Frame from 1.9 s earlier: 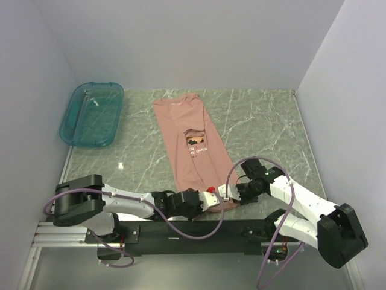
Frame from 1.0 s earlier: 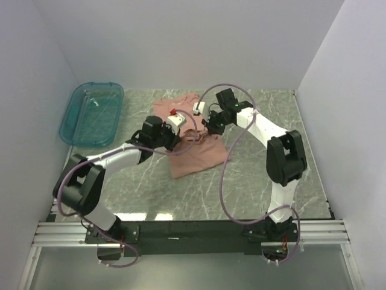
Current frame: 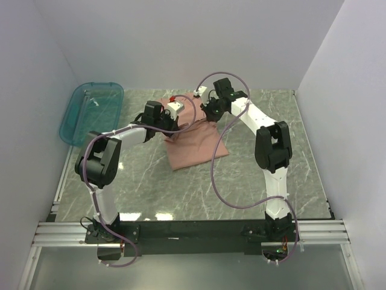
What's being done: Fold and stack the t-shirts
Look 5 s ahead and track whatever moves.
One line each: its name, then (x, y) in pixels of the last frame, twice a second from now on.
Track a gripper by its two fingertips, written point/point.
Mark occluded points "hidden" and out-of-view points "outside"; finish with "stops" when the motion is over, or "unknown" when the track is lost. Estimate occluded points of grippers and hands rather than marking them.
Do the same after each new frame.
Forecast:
pink t-shirt: (191, 132) (191, 132) (190, 131) (189, 130) (188, 130) (187, 130) (193, 140) (202, 150) (200, 137) (201, 131) (200, 129)
robot's left gripper: (179, 129)/(179, 130) (163, 118)/(177, 125) (169, 127)/(180, 141) (174, 157)/(178, 172) (173, 156)/(177, 169) (177, 163)/(177, 165) (185, 178)/(185, 178) (182, 181)/(182, 181) (173, 128)/(173, 128) (180, 116)/(180, 116) (179, 113)/(179, 113)
robot's right gripper: (208, 120)/(208, 120) (205, 116)/(212, 111) (221, 145)/(222, 135) (219, 155)/(218, 143) (218, 157)/(217, 146) (219, 156)/(218, 150) (228, 168)/(228, 168) (231, 171)/(231, 171) (217, 125)/(217, 125) (223, 116)/(223, 116) (222, 116)/(222, 116)

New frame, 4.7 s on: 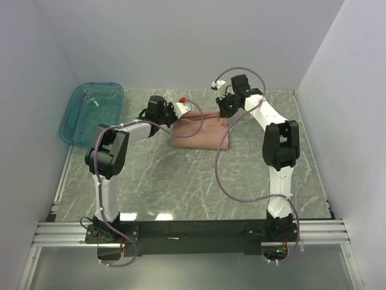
pink t-shirt: (200, 130) (200, 128) (201, 128) (201, 127) (201, 127) (219, 127) (258, 126) (274, 126) stops
robot's left gripper: (178, 115)/(178, 115) (179, 112)/(179, 112) (160, 95)/(176, 104) (148, 113)/(165, 116) (133, 137)/(152, 141) (131, 139)/(151, 142) (132, 139)/(151, 143) (133, 139)/(152, 143) (131, 139)/(151, 143) (113, 142)/(133, 138) (109, 140)/(130, 136)
robot's right gripper: (221, 116)/(221, 116) (222, 115)/(222, 115) (224, 109)/(234, 106) (222, 123)/(232, 125) (221, 131)/(225, 133) (228, 132)/(228, 132) (284, 129)/(284, 129) (298, 135)/(304, 135) (301, 129)/(308, 127) (277, 131)/(299, 127) (293, 130)/(314, 138)

